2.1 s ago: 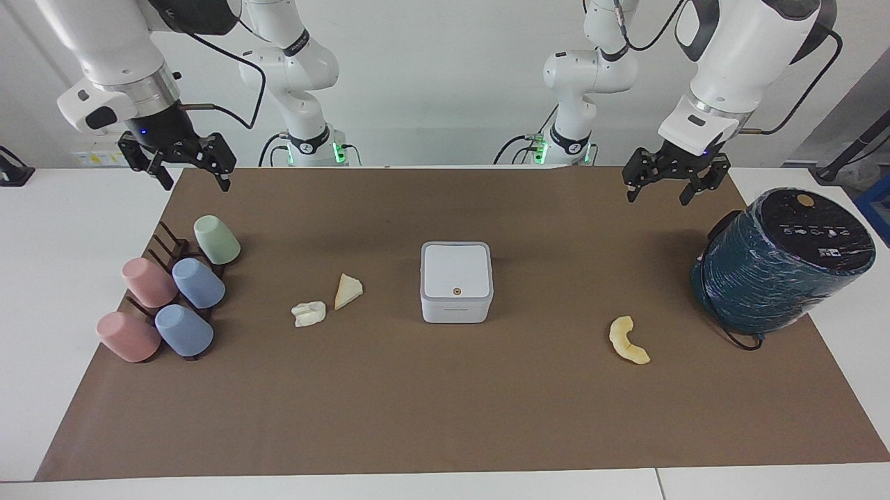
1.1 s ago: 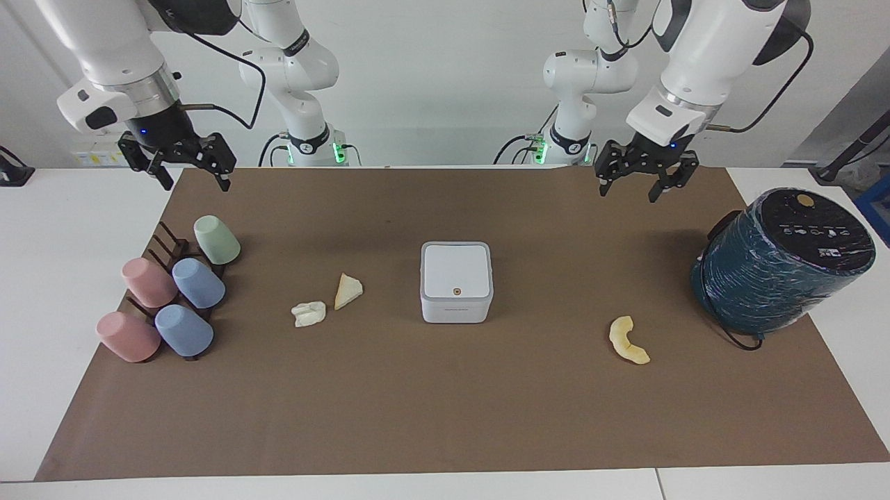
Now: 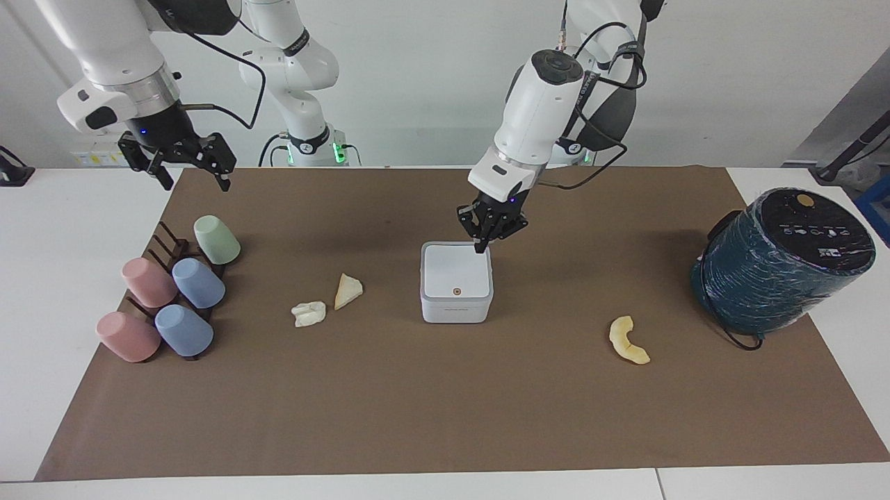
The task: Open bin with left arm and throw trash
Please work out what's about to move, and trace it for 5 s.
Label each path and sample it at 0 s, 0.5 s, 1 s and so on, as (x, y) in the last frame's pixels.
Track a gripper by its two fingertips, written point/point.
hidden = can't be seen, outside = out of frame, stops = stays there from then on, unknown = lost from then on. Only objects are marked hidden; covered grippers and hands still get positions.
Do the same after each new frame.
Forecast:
robot's left gripper: (479, 250)/(479, 250) (462, 276)/(462, 276) (452, 285)/(452, 285) (450, 288)/(451, 288) (467, 264)/(467, 264) (508, 232)/(508, 232) (608, 220)/(609, 220) (672, 212)/(678, 213) (652, 219)/(695, 221) (664, 225)/(713, 226) (685, 231)/(737, 229)
robot's right gripper: (172, 187)/(225, 188) (172, 186)/(225, 187) (174, 195)/(226, 196) (226, 242)/(273, 245) (295, 280)/(334, 290) (320, 288)/(353, 301) (324, 289)/(352, 300) (330, 295)/(356, 307) (339, 301)/(347, 305) (339, 301)/(343, 303) (345, 295)/(350, 297)

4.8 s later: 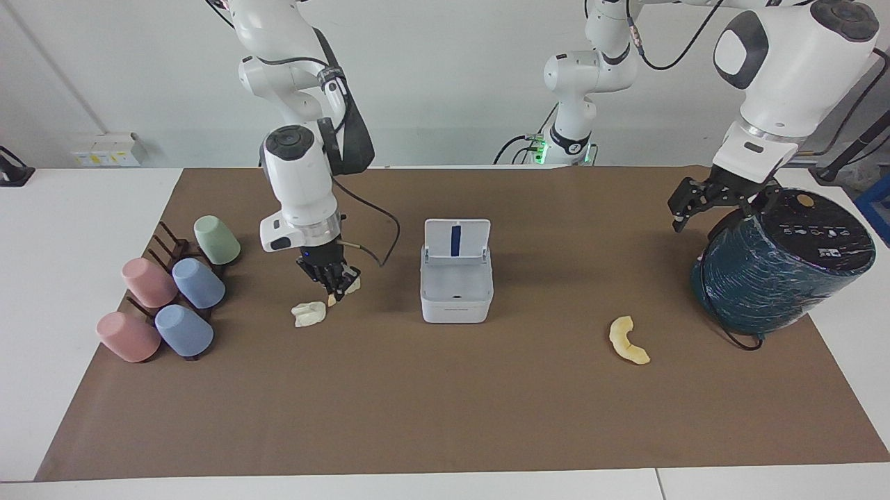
cream wedge-shaped scrap: (343, 287) (376, 285) (433, 282) (452, 279) (459, 276) (448, 295) stops
yellow curved scrap: (626, 342) (626, 342) (626, 342) (626, 342) (626, 342) (626, 342) (626, 342) (626, 342) (625, 344) (621, 345) (605, 338)
robot's left gripper: (681, 228)/(731, 227) (683, 231)/(735, 230) (680, 231)/(731, 230) (669, 227)/(719, 227) (669, 226)/(718, 226) (660, 230)/(708, 230) (633, 293)/(676, 290) (609, 339)/(647, 337) (606, 353)/(635, 351) (618, 353)/(621, 353) (604, 342)/(607, 342)
robot's right gripper: (335, 296)/(340, 298) (368, 296)/(372, 297) (424, 295)/(428, 296) (446, 291)/(451, 291) (452, 286)/(456, 287) (440, 281)/(466, 286) (432, 275)/(465, 280) (335, 294)/(373, 302) (270, 300)/(310, 311) (276, 303)/(311, 314) (284, 305)/(310, 320)

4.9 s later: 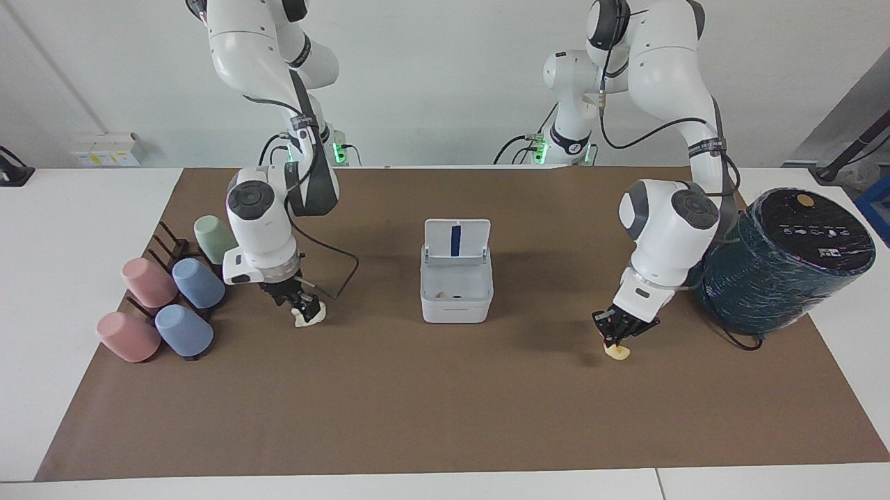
white crumpled scrap: (309, 314) (311, 314) (316, 309) (312, 306) (314, 299) (354, 284) (420, 274) (459, 275) (460, 282) (466, 290) (471, 293)
yellow curved scrap: (616, 342) (512, 305) (463, 285) (458, 288) stops
robot's left gripper: (609, 346)/(612, 345) (507, 308)/(509, 308) (455, 284)/(458, 283) (439, 274)/(468, 271) (506, 269)/(545, 261) (624, 250)/(666, 246) (645, 217)/(689, 219) (640, 211)/(689, 212) (649, 212)/(699, 212) stops
robot's right gripper: (283, 304)/(309, 320) (297, 310)/(312, 320) (306, 315)/(307, 315) (301, 313)/(301, 313) (297, 309)/(297, 309) (341, 291)/(342, 291) (427, 276)/(428, 276) (454, 281)/(454, 281) (454, 282)/(456, 282) (446, 277)/(470, 279) (409, 274)/(450, 277)

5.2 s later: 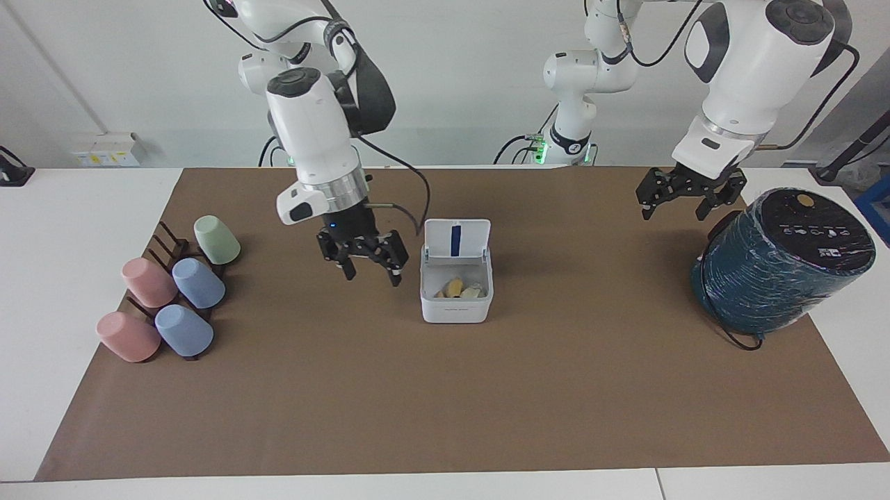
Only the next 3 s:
robot's left gripper: (649, 216)/(699, 216) (653, 211)/(703, 211) (664, 202)/(715, 201) stops
robot's right gripper: (347, 278)/(389, 283) (246, 263)/(291, 271) (198, 218)/(247, 226) (166, 189)/(216, 196) (170, 187)/(220, 193) (172, 173)/(222, 179) (172, 173)/(222, 179)

